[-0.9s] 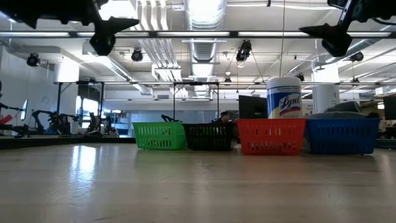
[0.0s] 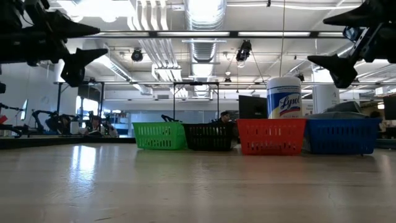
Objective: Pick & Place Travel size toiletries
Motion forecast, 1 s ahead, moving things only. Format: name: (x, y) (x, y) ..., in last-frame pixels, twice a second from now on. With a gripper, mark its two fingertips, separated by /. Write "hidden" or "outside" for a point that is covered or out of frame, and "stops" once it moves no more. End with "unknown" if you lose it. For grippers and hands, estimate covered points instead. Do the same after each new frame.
robot's left gripper: (104, 47)/(96, 28) (104, 67)/(100, 48) (104, 67)/(99, 47)
robot's right gripper: (322, 25)/(308, 59) (321, 36)/(306, 67) (321, 37)/(306, 67)

